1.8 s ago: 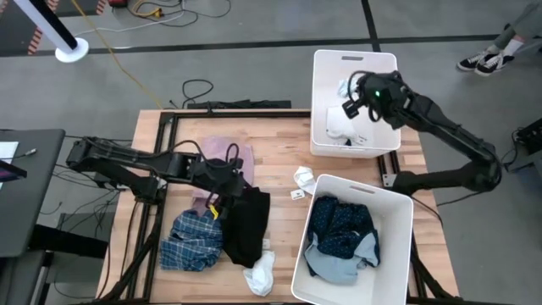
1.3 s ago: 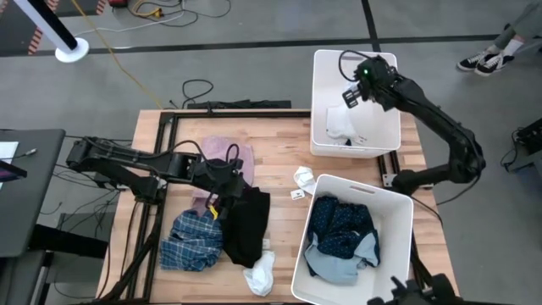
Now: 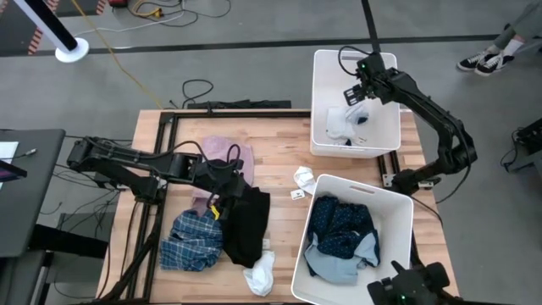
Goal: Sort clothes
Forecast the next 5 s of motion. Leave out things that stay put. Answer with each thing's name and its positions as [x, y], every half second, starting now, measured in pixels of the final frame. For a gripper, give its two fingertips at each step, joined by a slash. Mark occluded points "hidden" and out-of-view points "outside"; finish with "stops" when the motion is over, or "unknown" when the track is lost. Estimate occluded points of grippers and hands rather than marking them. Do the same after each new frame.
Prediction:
blue striped sock: [357, 114] [360, 120] [363, 126] stops
white sock: [304, 180] [304, 180] [304, 180] [304, 180] [304, 180] [304, 180] [303, 180] [301, 179] [296, 178] [291, 177] [280, 175]
robot's left gripper: [252, 191]/[249, 204] [261, 191]/[257, 204] [273, 189]/[270, 202] [293, 187]/[290, 198] [304, 183]/[301, 193] [304, 179]/[303, 187] [297, 184]/[297, 184] [293, 183]/[293, 183] [289, 178]/[289, 178] [285, 173]/[285, 173] [275, 164]/[275, 164]
robot's right gripper: [359, 90]/[371, 85] [354, 87]/[367, 81] [338, 102]/[350, 93] [321, 152]/[326, 138] [322, 187]/[322, 170] [315, 203]/[315, 185] [314, 203]/[313, 186] [315, 216]/[312, 197] [316, 221]/[312, 202] [316, 221]/[312, 202] [304, 212]/[303, 193]

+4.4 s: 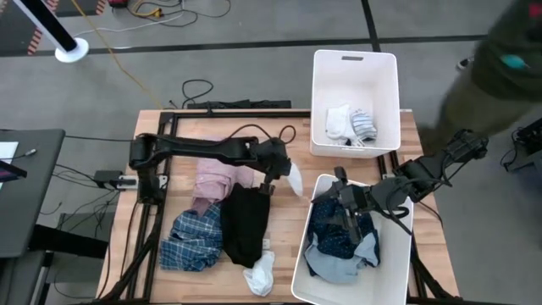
white sock: [293, 177] [282, 175] [271, 173] [260, 171] [258, 168] [261, 161] [285, 132] [313, 107] [333, 104] [349, 103] [348, 111]
robot's left gripper: [286, 174]/[286, 174] [278, 166]/[278, 166] [266, 166]/[266, 166] [253, 165]/[253, 165] [254, 169]/[254, 170] [250, 160]/[249, 166] [227, 142]/[227, 161] [225, 152]/[225, 171] [220, 161]/[218, 179] [219, 163]/[218, 181] [221, 168]/[218, 185]
robot's right gripper: [316, 221]/[312, 202] [308, 215]/[306, 196] [281, 199]/[283, 182] [269, 186]/[273, 169] [259, 180]/[261, 168] [265, 162]/[265, 162] [288, 139]/[288, 139] [321, 107]/[321, 107] [340, 102]/[340, 102] [357, 106]/[357, 106] [353, 113]/[353, 113]

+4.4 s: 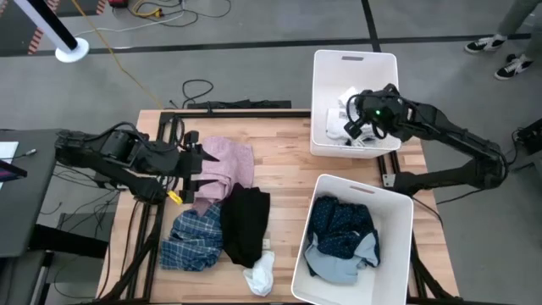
white sock: [350, 102] [348, 110] [347, 118] [345, 127] [345, 133] stops
robot's left gripper: [220, 162]/[218, 180] [222, 167]/[219, 185] [219, 171]/[217, 188] [223, 178]/[220, 196] [227, 198]/[222, 215] [241, 235]/[233, 251] [253, 264]/[243, 278] [258, 275]/[248, 289] [257, 271]/[248, 284] [264, 272]/[254, 284] [262, 275]/[262, 276]
robot's right gripper: [356, 103]/[356, 103] [353, 113]/[353, 113] [353, 117]/[353, 117] [351, 120]/[355, 116] [341, 128]/[352, 117] [322, 176]/[321, 156] [318, 231]/[309, 207] [305, 256]/[295, 232] [309, 267]/[297, 242] [300, 268]/[289, 243] [298, 266]/[288, 241]

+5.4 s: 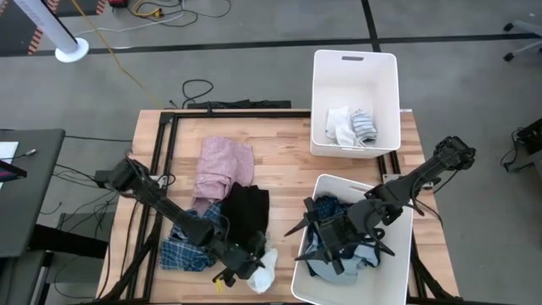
white sock: [263, 270] [256, 236] [250, 201] [245, 175] [242, 174] [241, 174] [252, 158] [288, 124] [329, 99] [344, 115] [349, 131]
robot's left gripper: [264, 269]/[264, 269] [254, 241]/[254, 241] [242, 183]/[242, 183] [242, 156]/[242, 156] [239, 157]/[239, 157] [239, 161]/[239, 161] [227, 149]/[227, 163] [207, 148]/[208, 162] [210, 161]/[211, 174] [210, 164]/[210, 177] [210, 168]/[210, 181]
robot's right gripper: [295, 260]/[285, 236] [285, 240]/[277, 217] [276, 221]/[271, 197] [261, 180]/[262, 158] [242, 167]/[246, 146] [240, 162]/[241, 156] [249, 152]/[249, 152] [293, 112]/[293, 112] [335, 84]/[335, 84] [349, 96]/[349, 96] [351, 116]/[352, 116]

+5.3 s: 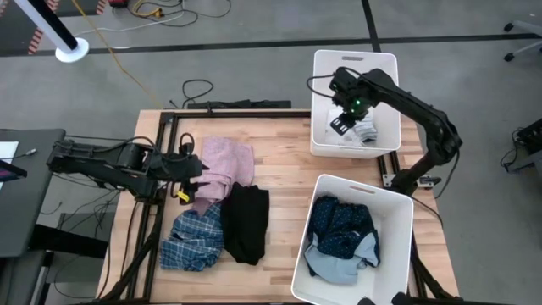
blue striped sock: [363, 126] [365, 131] [364, 147] [361, 160] [361, 163] [361, 163] [361, 163] hidden hidden [361, 163] [361, 163]
white sock: [347, 134] [346, 138] [344, 154] [341, 166] hidden hidden hidden hidden hidden hidden hidden
white plastic bin: [356, 104] [356, 106] [354, 121] [352, 134] stops
robot's left gripper: [209, 169]/[210, 183] [210, 169]/[209, 182] [213, 166]/[213, 179] [213, 166]/[213, 179] [211, 180]/[209, 193] [211, 184]/[210, 199] [207, 150]/[217, 163] [207, 149]/[219, 158] [211, 158]/[226, 163] [220, 163]/[222, 164] [228, 146]/[230, 147]
robot's right gripper: [348, 125]/[353, 120] [342, 149]/[348, 140] [338, 166]/[343, 156] [338, 165]/[343, 155] [330, 161]/[333, 150] [306, 189]/[306, 176] [295, 197]/[294, 183] [298, 183]/[296, 168] [307, 185]/[304, 169] [310, 189]/[307, 173] [307, 190]/[304, 174]

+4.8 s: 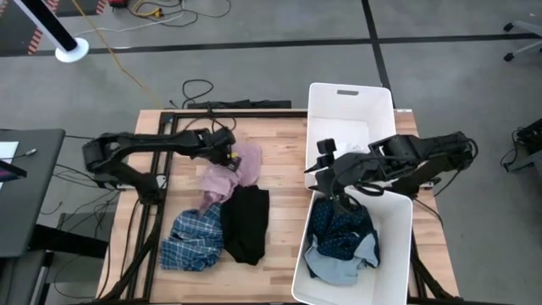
pink shirt: [228, 170] [223, 152] [226, 141] [227, 155] [232, 170] [242, 186] [248, 196] [252, 192] [268, 188] [303, 195] [344, 213]
robot's left gripper: [227, 158]/[230, 159] [219, 130]/[221, 131] [218, 123]/[219, 126] [225, 137]/[225, 141] [230, 162]/[229, 166] [254, 181]/[253, 185] [257, 186]/[254, 193] [257, 175]/[253, 192] [235, 159]/[235, 178] [227, 163]/[227, 181] [227, 168]/[228, 185]
robot's right gripper: [310, 188]/[306, 172] [297, 206]/[291, 190] [263, 212]/[257, 194] [245, 180]/[243, 160] [239, 173]/[236, 152] [242, 197]/[237, 181] [243, 201]/[242, 198] [248, 198]/[247, 195] [264, 191]/[262, 188] [293, 195]/[292, 192] [336, 210]/[334, 208]

